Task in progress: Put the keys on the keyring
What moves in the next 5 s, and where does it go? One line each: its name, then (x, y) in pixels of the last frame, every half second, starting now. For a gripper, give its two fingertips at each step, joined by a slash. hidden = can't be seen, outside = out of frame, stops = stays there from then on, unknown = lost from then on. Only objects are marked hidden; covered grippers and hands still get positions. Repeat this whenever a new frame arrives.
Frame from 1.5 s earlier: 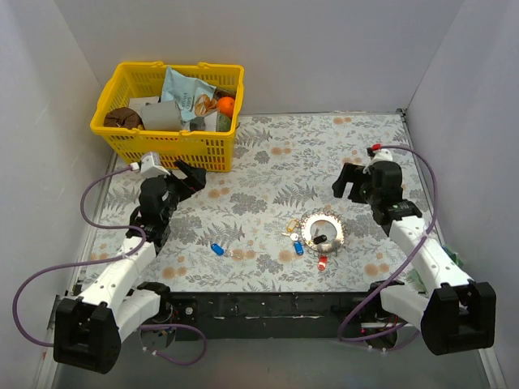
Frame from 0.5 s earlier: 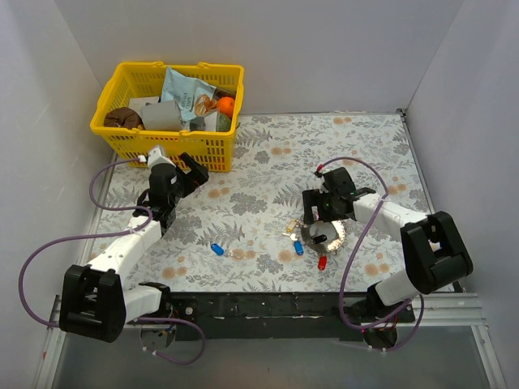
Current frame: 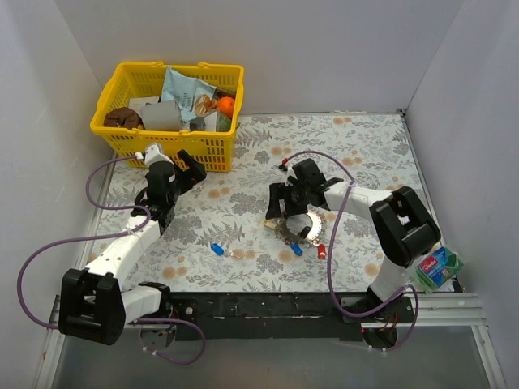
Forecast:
large metal keyring with tagged keys: (300, 224) (297, 224) (293, 223) (291, 223) (288, 223) (281, 222) stops
robot's left gripper: (180, 179)/(202, 164) (187, 178)/(211, 167) (232, 188)/(255, 184) (256, 211)/(278, 207) (259, 216)/(281, 212) (249, 207)/(273, 204) (242, 195)/(268, 195) (244, 197)/(269, 198) (244, 201)/(268, 202) (244, 204)/(268, 204) (242, 209)/(266, 208)
robot's right gripper: (266, 218)/(284, 215) (263, 214)/(279, 210) (289, 213)/(307, 211) (308, 224)/(324, 225) (296, 222)/(310, 222) (294, 212)/(309, 212) (296, 203)/(312, 201) (276, 220)/(290, 213) (272, 224)/(285, 217) (270, 225)/(285, 216) (265, 230)/(277, 222)

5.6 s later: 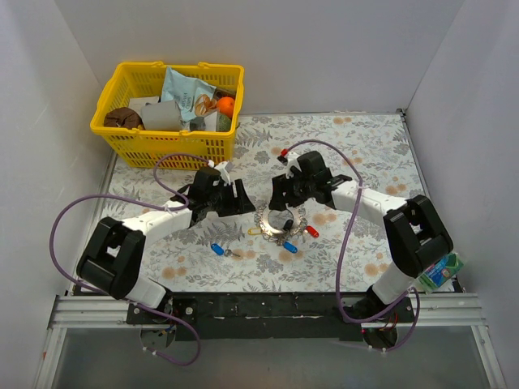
large metal keyring with tagged keys: (281, 220) (281, 220) (281, 220) (279, 220) (269, 220) (269, 220) (269, 220) (269, 220) (269, 220) (270, 219) (274, 215)
robot's left gripper: (241, 211)/(255, 208) (246, 213)/(259, 211) (260, 204)/(272, 204) (265, 209)/(278, 209) (261, 212)/(275, 212) (256, 215)/(271, 215) stops
robot's right gripper: (269, 207)/(281, 201) (283, 199)/(296, 196) (299, 209)/(312, 208) (296, 220)/(307, 220) (282, 212)/(292, 212) (285, 203)/(297, 199) (277, 230)/(286, 225) (277, 233)/(283, 230) (277, 232)/(280, 231) (282, 229)/(282, 229) (289, 221)/(289, 221)

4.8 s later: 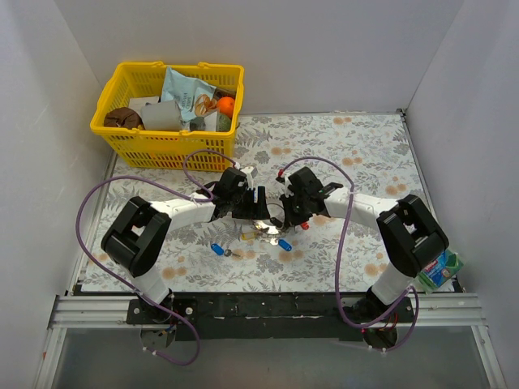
robot's right gripper: (286, 225)/(286, 225) (284, 218)/(294, 213) (280, 219)/(295, 212) (286, 224)/(294, 221) (296, 222)/(304, 221) (300, 216)/(305, 215) (296, 212)/(301, 211) (297, 214)/(301, 213) (296, 214)/(299, 213) (297, 215)/(299, 215) (298, 219)/(299, 219)

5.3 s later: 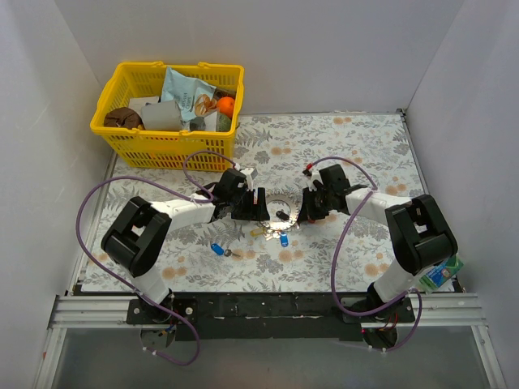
large metal keyring with tagged keys: (278, 212) (279, 209) (280, 204) (284, 200) (278, 203) (278, 205) stops
robot's left gripper: (252, 217)/(269, 218) (253, 213)/(269, 215) (258, 197)/(274, 202) (264, 180)/(279, 191) (273, 180)/(280, 194) (277, 188)/(278, 202) (270, 192)/(267, 205) (272, 189)/(269, 201) (275, 187)/(273, 200) (278, 187)/(277, 200) (280, 186)/(279, 197)
robot's right gripper: (298, 219)/(298, 219) (298, 209)/(298, 209) (294, 198)/(294, 198) (285, 182)/(285, 182) (280, 186)/(280, 186) (279, 187)/(279, 187) (279, 189)/(279, 189) stops

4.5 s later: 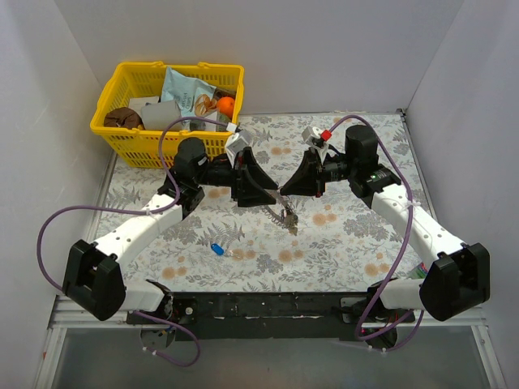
large metal keyring with tagged keys: (280, 208) (280, 209) (279, 211) (278, 214) (274, 219) (271, 224) (267, 227) stops
robot's left gripper: (278, 187)/(277, 200) (280, 186)/(279, 197) (281, 180)/(281, 193) (278, 180)/(281, 192) (276, 187)/(281, 197) (278, 200)/(283, 209) (279, 217)/(283, 230) (281, 212)/(284, 225) (270, 215)/(273, 224) stops
robot's right gripper: (280, 191)/(280, 191) (279, 191)/(279, 191) (279, 192)/(279, 192) (279, 206)/(279, 206) (289, 215)/(289, 215) (291, 217)/(291, 217) (285, 220)/(285, 220) (280, 223)/(280, 223) stops

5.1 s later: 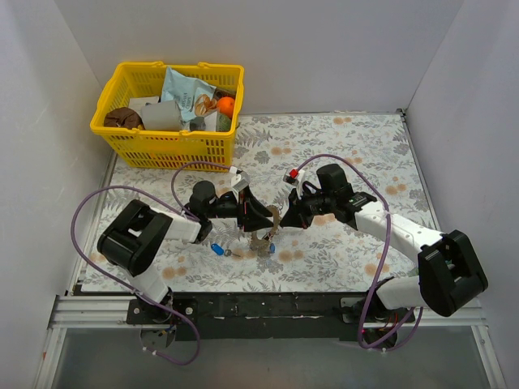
robot's left gripper: (272, 215)/(274, 224) (274, 219)/(276, 227) (277, 219)/(278, 227) (279, 220)/(279, 225) (281, 222)/(281, 223) (280, 218)/(280, 220) (275, 213)/(275, 214) (269, 206)/(270, 207) stops
robot's right gripper: (279, 223)/(279, 223) (279, 223)/(279, 223) (279, 223)/(279, 223) (279, 223)/(279, 223) (280, 224)/(280, 224) (278, 224)/(282, 217) (280, 211)/(288, 195) (279, 219)/(282, 202) (279, 226)/(278, 213) (276, 221)/(276, 214) (280, 213)/(281, 206)

